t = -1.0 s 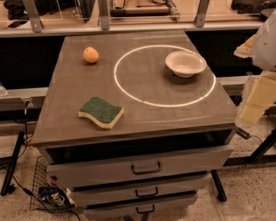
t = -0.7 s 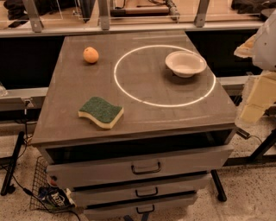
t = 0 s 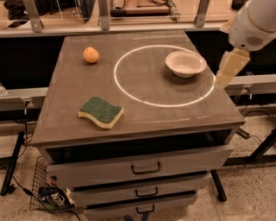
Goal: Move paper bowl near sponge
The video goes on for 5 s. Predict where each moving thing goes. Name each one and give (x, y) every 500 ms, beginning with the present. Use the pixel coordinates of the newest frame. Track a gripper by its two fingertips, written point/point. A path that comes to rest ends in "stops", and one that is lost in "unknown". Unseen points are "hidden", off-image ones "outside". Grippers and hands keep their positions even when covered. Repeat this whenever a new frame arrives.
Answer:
white paper bowl: (186, 64) (186, 64) (186, 64) (186, 64) (186, 64) (184, 62) (179, 62) (169, 61) (150, 59) (129, 67) (114, 85)
robot gripper: (220, 29)/(218, 87) (207, 34)/(204, 83) (197, 42)/(194, 84) (189, 52)/(188, 89) (183, 63)/(182, 86) (182, 66)/(180, 75) (178, 65)/(177, 72) (170, 65)/(169, 73) (154, 64)/(154, 73) (135, 74)/(137, 83) (122, 90)/(125, 99)

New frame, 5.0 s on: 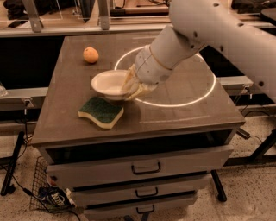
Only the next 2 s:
white paper bowl: (114, 85) (111, 90) (113, 90) stops
robot gripper: (122, 90)/(125, 99) (116, 94)/(122, 109) (112, 83)/(132, 118) (119, 63)/(146, 114) (143, 40)/(163, 92)

